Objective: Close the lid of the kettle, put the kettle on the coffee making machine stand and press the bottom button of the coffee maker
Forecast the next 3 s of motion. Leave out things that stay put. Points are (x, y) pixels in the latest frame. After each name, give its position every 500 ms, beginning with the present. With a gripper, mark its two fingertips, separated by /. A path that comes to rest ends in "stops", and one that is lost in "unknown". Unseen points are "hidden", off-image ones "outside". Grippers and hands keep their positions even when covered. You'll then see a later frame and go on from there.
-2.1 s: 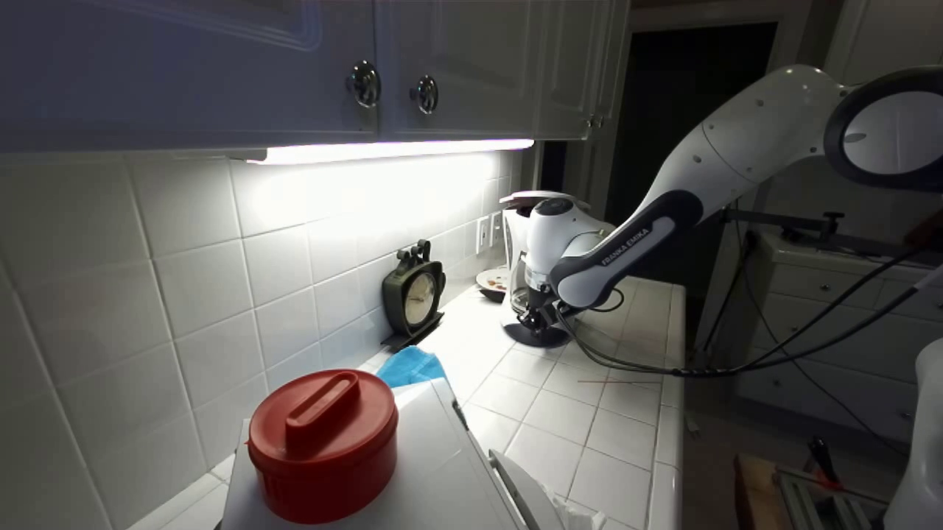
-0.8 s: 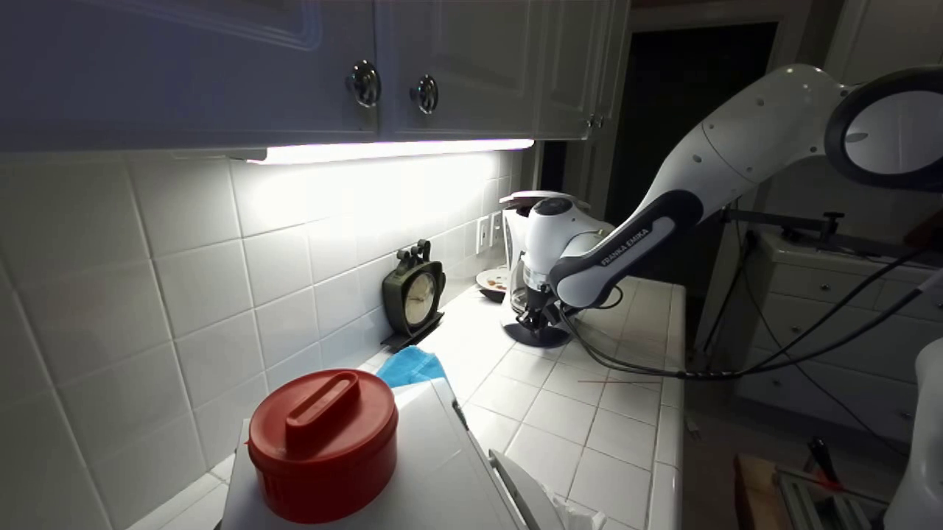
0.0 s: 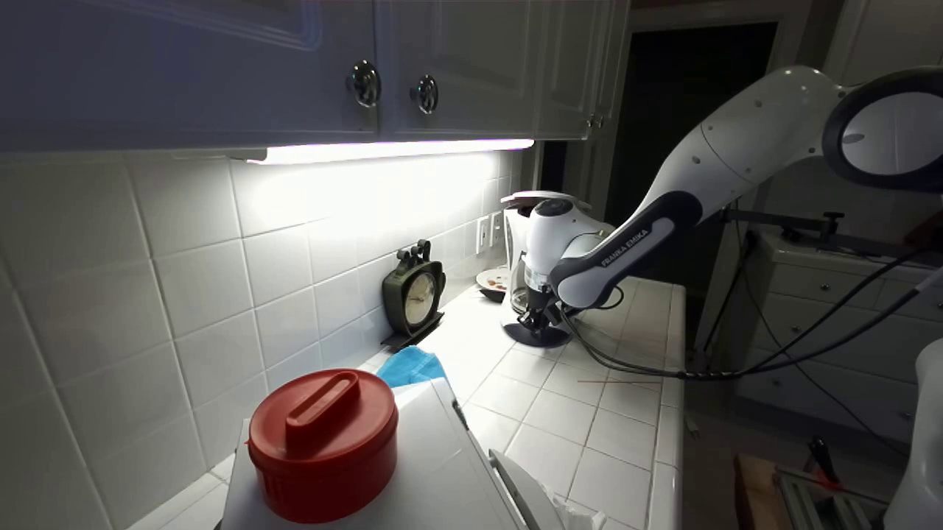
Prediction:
gripper: (540, 335)/(540, 335) (542, 336)/(542, 336) (526, 332)/(526, 332) (513, 328)/(509, 331) (537, 317)/(521, 329) (559, 308)/(537, 323) (566, 308)/(541, 322)

